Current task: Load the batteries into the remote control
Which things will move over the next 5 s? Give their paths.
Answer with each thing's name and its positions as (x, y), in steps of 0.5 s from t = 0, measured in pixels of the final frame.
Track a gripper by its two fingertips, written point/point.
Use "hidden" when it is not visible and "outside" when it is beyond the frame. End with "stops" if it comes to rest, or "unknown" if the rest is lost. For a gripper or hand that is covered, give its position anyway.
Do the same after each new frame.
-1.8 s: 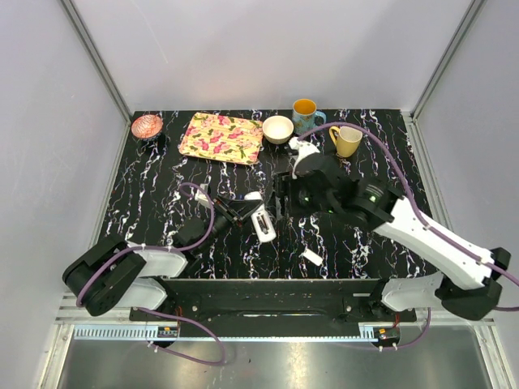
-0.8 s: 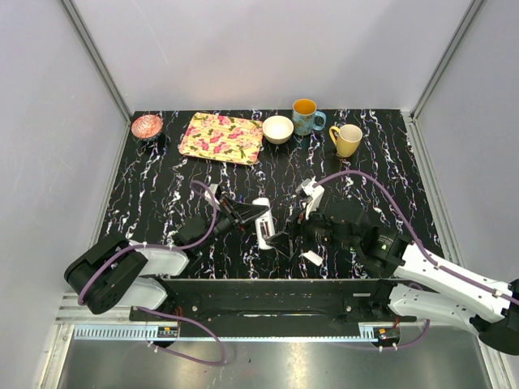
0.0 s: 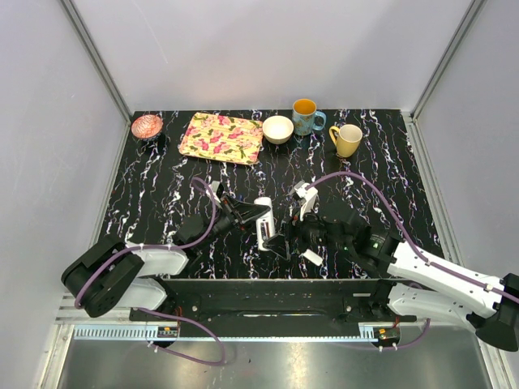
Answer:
right gripper: (288, 259)/(264, 242) (289, 259)/(265, 241) (286, 258)/(263, 242) (285, 251)/(263, 237) (281, 250)/(259, 238) (281, 248)/(258, 237) (281, 247)/(257, 236) (280, 246)/(256, 235) (284, 243)/(260, 231) (286, 239)/(264, 227) (285, 239)/(262, 228)

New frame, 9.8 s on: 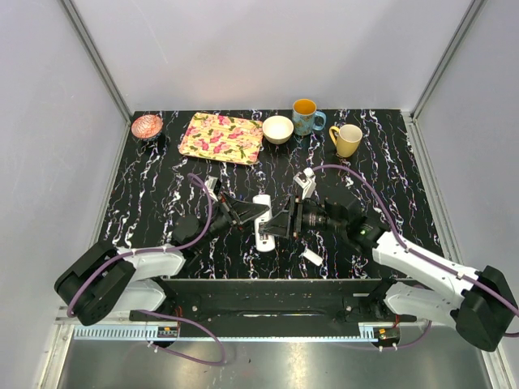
left gripper: (269, 207)/(259, 215) (269, 208)/(260, 215) (270, 207)/(260, 214) (271, 204)/(261, 212) (272, 202)/(261, 210) (272, 202)/(262, 210) (274, 204)/(263, 211) (272, 201)/(262, 209) (271, 201)/(261, 209) (264, 210)/(255, 217) (259, 211)/(250, 219)
right gripper: (287, 237)/(262, 229) (286, 236)/(260, 228) (287, 236)/(261, 227) (286, 234)/(260, 225) (284, 232)/(259, 223) (283, 232)/(259, 223) (283, 236)/(260, 226) (287, 233)/(264, 223) (293, 222)/(276, 211) (310, 219)/(307, 207) (301, 222)/(297, 210)

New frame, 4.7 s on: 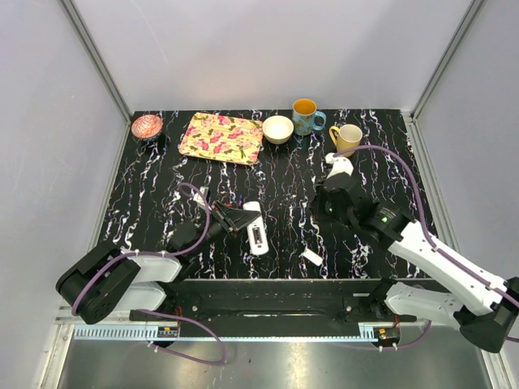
right gripper: (314, 217)/(311, 206) (290, 225)/(285, 213) (265, 234)/(259, 221) (259, 235)/(252, 224) (259, 234)/(253, 226) (267, 231)/(262, 223) (265, 233)/(260, 225) (262, 235)/(257, 227) stops

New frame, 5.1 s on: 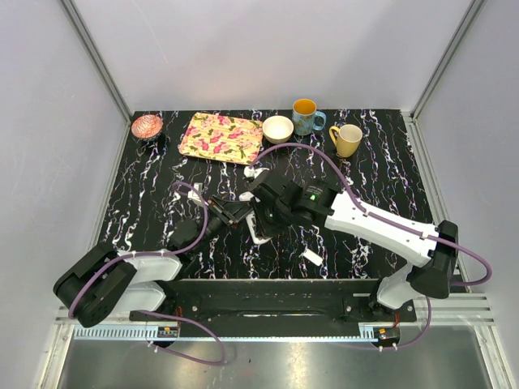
white remote control: (255, 218) (255, 225) (256, 228) (258, 230) (259, 232) (259, 231) (259, 228) (259, 224) stops
left gripper: (256, 203)/(248, 211) (258, 211)/(250, 219) (259, 214)/(251, 222) (260, 216)/(251, 223) (261, 217)/(252, 224) (262, 216)/(253, 223) (262, 213)/(253, 221) (263, 208)/(254, 216) stops

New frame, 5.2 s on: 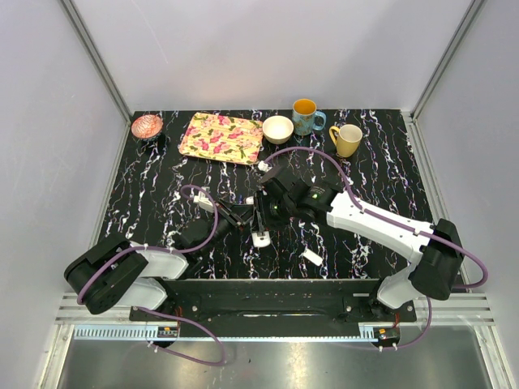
left gripper: (260, 207)/(252, 215) (261, 208)/(253, 216) (261, 208)/(253, 216) (262, 207)/(254, 215) (264, 206)/(254, 215) (266, 206)/(256, 215) (272, 209)/(261, 216) stops
right gripper: (262, 233)/(256, 229) (262, 234)/(256, 230) (263, 235)/(257, 231) (270, 234)/(261, 225) (278, 232)/(264, 220) (284, 236)/(267, 221) (288, 251)/(268, 235) (289, 256)/(267, 240) (287, 255)/(265, 239) (285, 254)/(263, 239) (283, 251)/(261, 238)

